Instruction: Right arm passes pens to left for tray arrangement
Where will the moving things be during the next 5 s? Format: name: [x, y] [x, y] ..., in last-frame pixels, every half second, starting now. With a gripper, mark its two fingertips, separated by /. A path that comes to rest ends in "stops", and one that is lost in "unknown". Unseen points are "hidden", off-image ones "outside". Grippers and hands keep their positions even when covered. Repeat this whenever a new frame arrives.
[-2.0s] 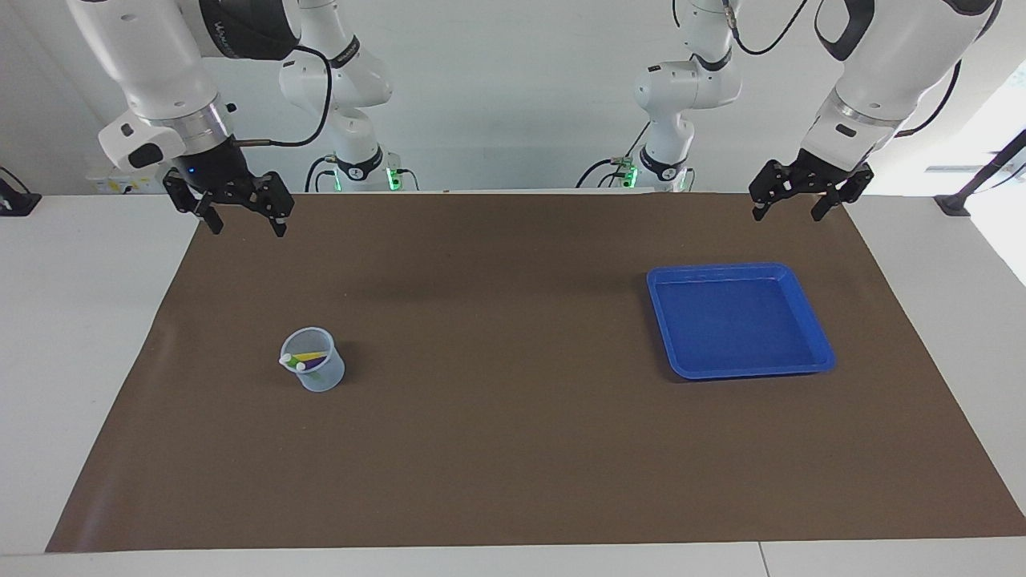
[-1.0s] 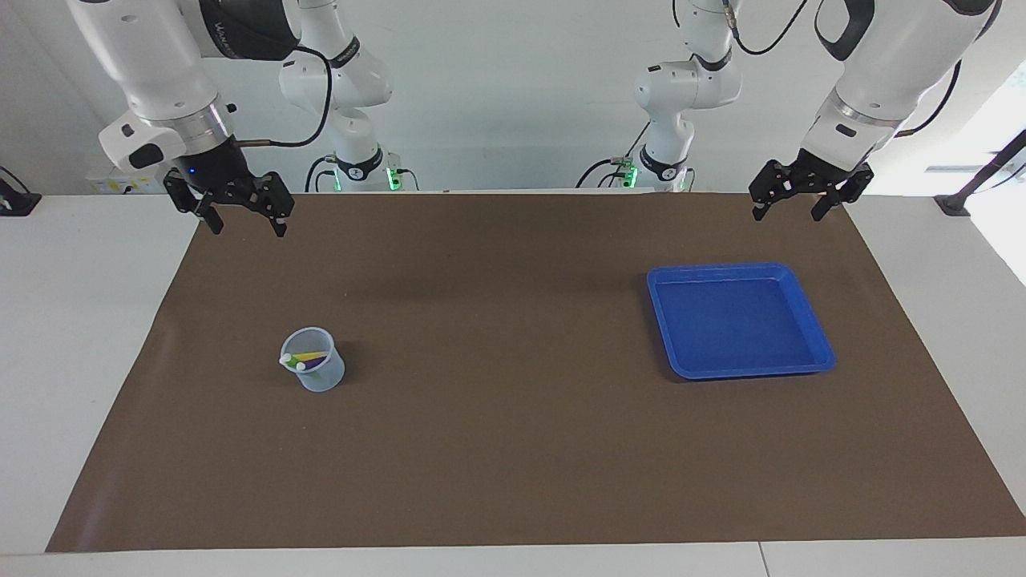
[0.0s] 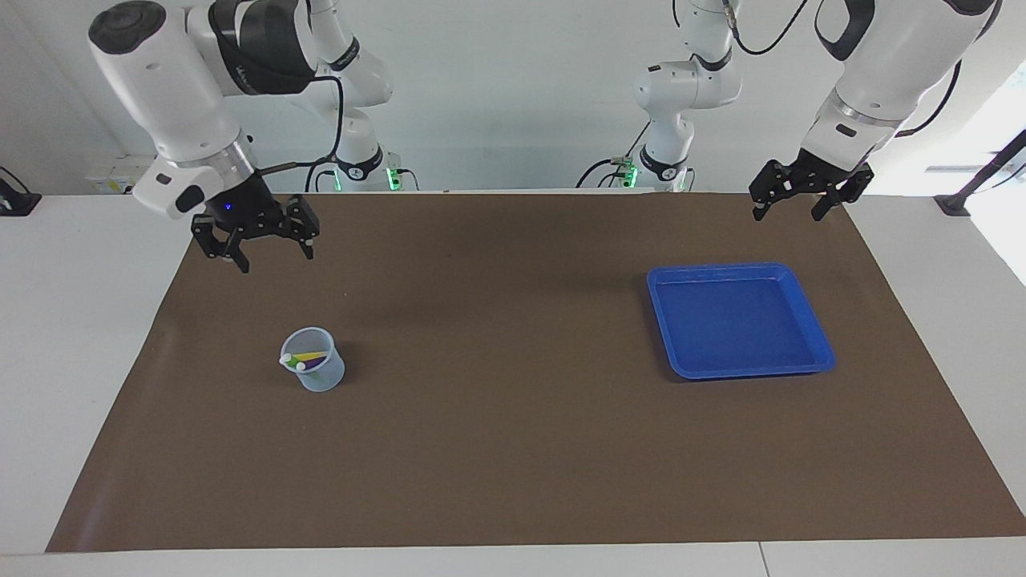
purple pen: [313, 364] [313, 364] [313, 364] [313, 364] [313, 364] [313, 364] [313, 363] [335, 320] [360, 292] [451, 281] [545, 250]
robot's left gripper: [761, 216]/[815, 215] [761, 216]/[815, 215] [761, 216]/[815, 215] [761, 215]/[815, 215] [760, 215]/[815, 214] [759, 214]/[814, 214] [751, 215]/[801, 212] [740, 215]/[785, 209] [721, 221]/[734, 198] [698, 237]/[677, 196] [654, 249]/[624, 211]
robot's right gripper: [250, 271]/[309, 258] [278, 343]/[326, 312] [293, 379]/[328, 343] [297, 386]/[325, 354] [297, 384]/[323, 354] [305, 375]/[315, 364] [306, 371]/[313, 363] [291, 327]/[301, 320] [356, 295]/[366, 293] [446, 276]/[454, 277] [522, 244]/[529, 245]

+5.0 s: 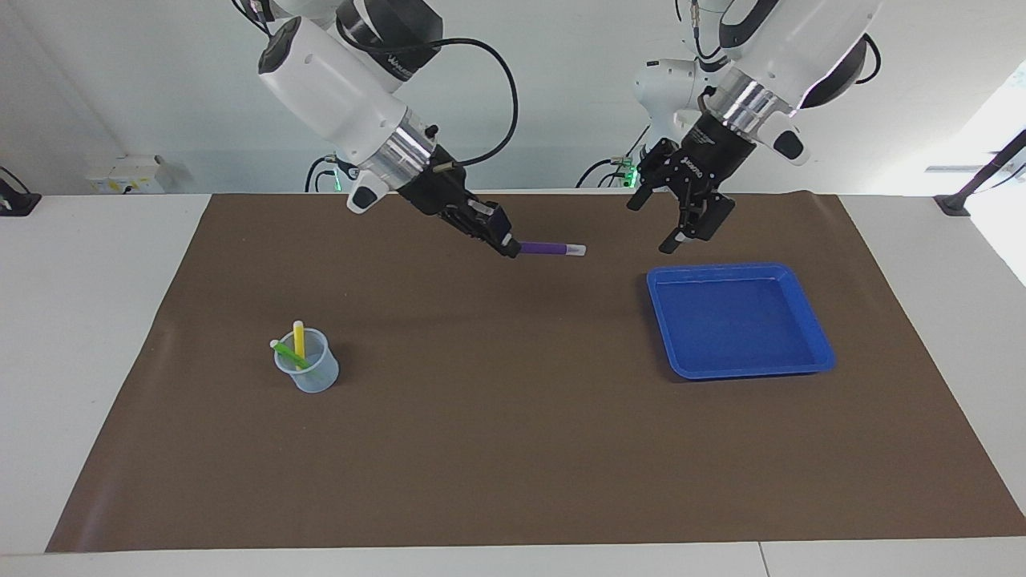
purple pen: [550, 248] [579, 229] [585, 225] [584, 227] [583, 228] [583, 226] [582, 226] [602, 233] [643, 253] [689, 276] [731, 298]
robot's left gripper: [652, 249]/[622, 212] [623, 244]/[592, 210] [603, 251]/[577, 216] [600, 248]/[578, 219] [598, 245]/[578, 219] [586, 238]/[581, 231] [586, 238]/[581, 231] [605, 246]/[600, 239] [685, 274]/[683, 267] [723, 282]/[728, 278] [725, 314]/[732, 313]
robot's right gripper: [524, 243]/[531, 244] [549, 227]/[556, 229] [549, 227]/[556, 229] [546, 230]/[554, 231] [546, 230]/[554, 232] [546, 228]/[554, 230] [545, 229]/[553, 231] [484, 251]/[519, 257] [370, 286]/[418, 291] [289, 312]/[333, 317] [256, 325]/[293, 329]

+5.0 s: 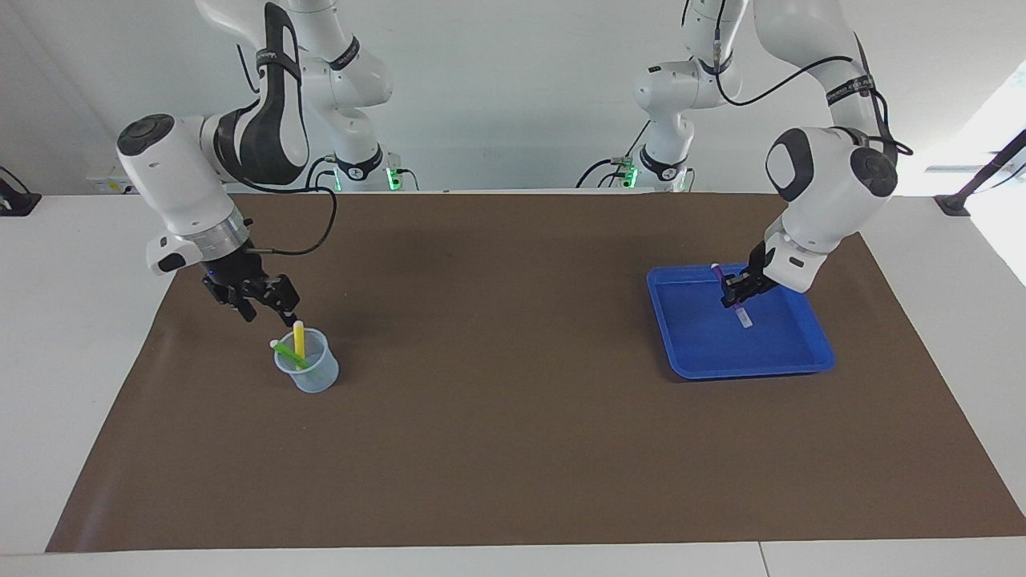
purple pen: [731, 297] [727, 313] [714, 320] stops
green pen: [297, 361] [297, 361] [297, 361] [300, 364] [300, 359] [306, 329] [356, 315] [435, 307] [497, 281] [558, 244] [571, 234]
robot's left gripper: [726, 311]/[733, 309] [713, 327]/[721, 326] [709, 331]/[716, 330] [699, 331]/[725, 329] [696, 330]/[735, 326] [710, 314]/[749, 310] [718, 293]/[747, 277] [712, 266]/[715, 237] [668, 259]/[657, 224] [609, 254]/[594, 220] [592, 246]/[573, 208]
robot's right gripper: [255, 323]/[292, 327] [266, 339]/[296, 343] [274, 345]/[292, 347] [280, 349]/[289, 350] [285, 345]/[294, 346] [277, 303]/[286, 303] [344, 293]/[352, 295] [420, 285]/[425, 288] [502, 248]/[507, 251] [545, 220]/[550, 223] [552, 215]/[558, 218]

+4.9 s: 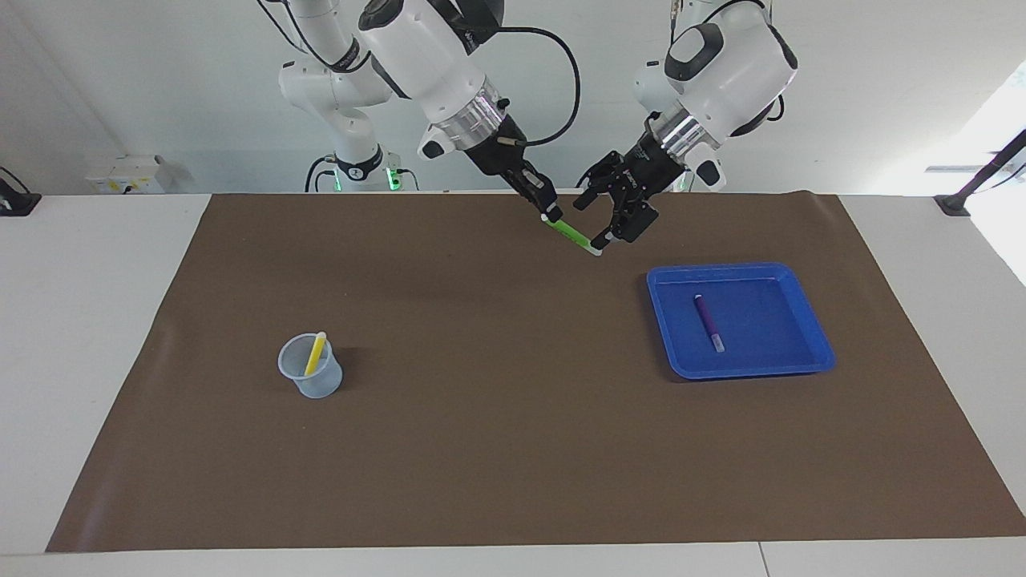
green pen: [571, 234] [571, 234] [572, 234] [571, 234] [571, 234] [571, 236] [575, 237] [587, 240] [628, 246] [687, 250] [743, 282]
robot's left gripper: [596, 247]/[578, 211] [595, 253]/[573, 217] [597, 259]/[574, 227] [585, 258]/[569, 232] [576, 253]/[570, 244] [575, 251]/[571, 245] [576, 252]/[572, 246] [583, 254]/[579, 249] [639, 264]/[638, 259] [719, 264]/[722, 261] [754, 293]/[761, 291]
robot's right gripper: [552, 215]/[558, 218] [552, 215]/[558, 218] [552, 215]/[558, 218] [552, 215]/[558, 218] [552, 215]/[558, 219] [553, 216]/[558, 219] [552, 216]/[559, 220] [484, 229]/[520, 244] [368, 270]/[414, 280] [310, 306]/[353, 316] [304, 333]/[338, 340]

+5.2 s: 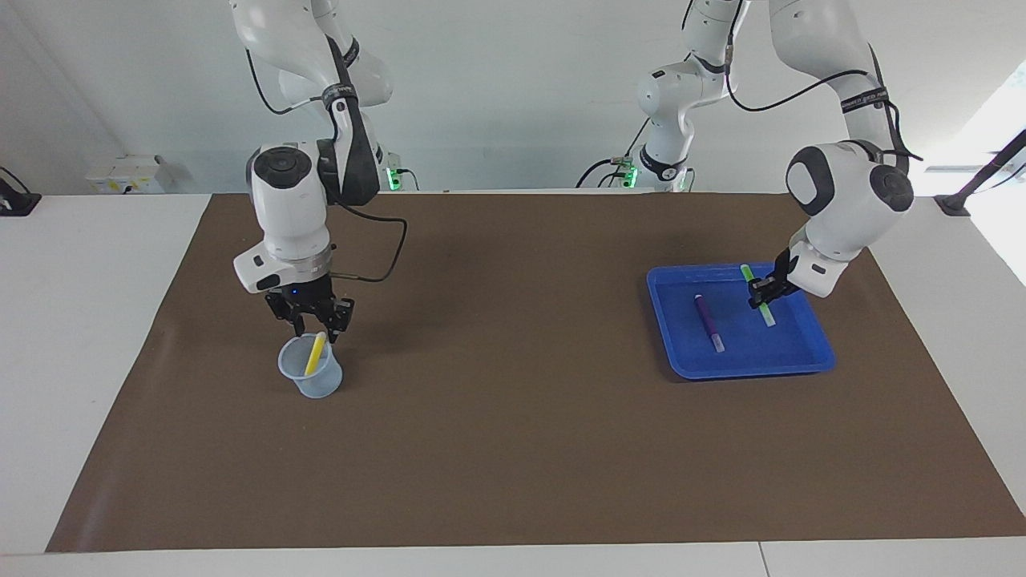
green pen: [758, 295] [752, 306] [746, 311] stops
yellow pen: [313, 361] [313, 361] [313, 361] [313, 361] [319, 324] [384, 283] [491, 264] [565, 250] [602, 235] [612, 228] [612, 228]
robot's left gripper: [755, 305]/[762, 303] [746, 320]/[753, 318] [740, 321]/[758, 318] [734, 321]/[769, 313] [740, 317]/[777, 309] [746, 295]/[778, 281] [711, 271]/[719, 244] [668, 253]/[664, 220] [608, 255]/[603, 222] stops
robot's right gripper: [303, 335]/[334, 341] [310, 338]/[331, 342] [312, 341]/[332, 344] [315, 342]/[324, 343] [298, 288]/[308, 290] [374, 258]/[382, 259] [493, 233]/[498, 234] [550, 227]/[555, 229] [593, 202]/[598, 203] stops

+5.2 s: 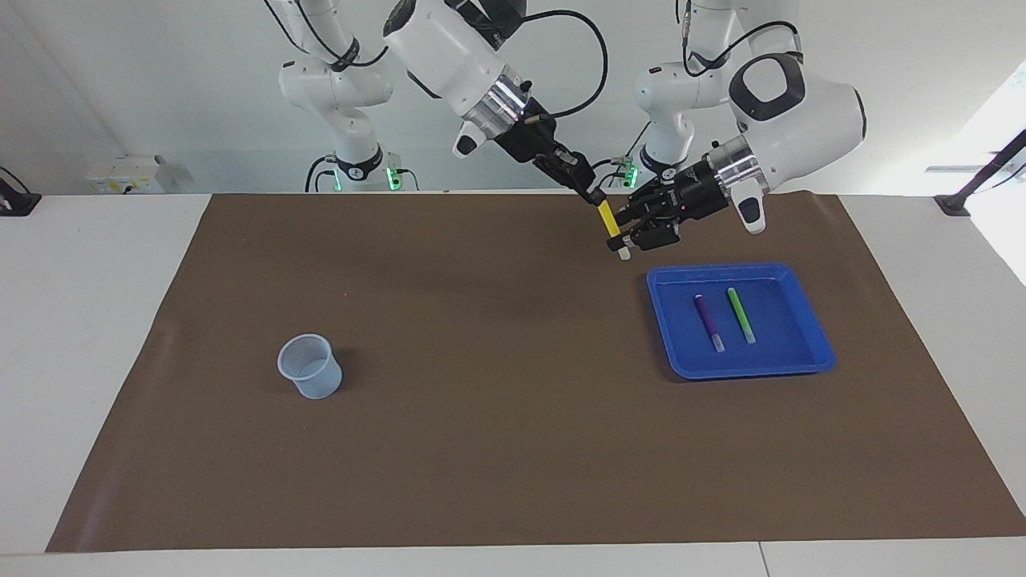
yellow pen: [612, 228] [613, 228] [615, 228] [621, 229] [654, 238] [727, 256] [778, 282] [785, 300] [777, 311] stops
robot's left gripper: [612, 248]/[609, 228] [610, 243]/[609, 235] [612, 242]/[611, 236] [622, 244]/[621, 238] [657, 256]/[655, 251] [732, 268]/[734, 265] [783, 293]/[789, 291] [780, 316]/[787, 314] [775, 320]/[784, 319] [778, 312]/[817, 310] [789, 273]/[835, 272]
robot's right gripper: [596, 200]/[601, 202] [596, 200]/[602, 201] [597, 199]/[603, 201] [588, 198]/[606, 203] [523, 224]/[554, 230] [397, 263]/[440, 268] [263, 272]/[317, 279] [227, 239]/[283, 246] [221, 220]/[279, 227] [229, 216]/[287, 218] [229, 217]/[288, 219]

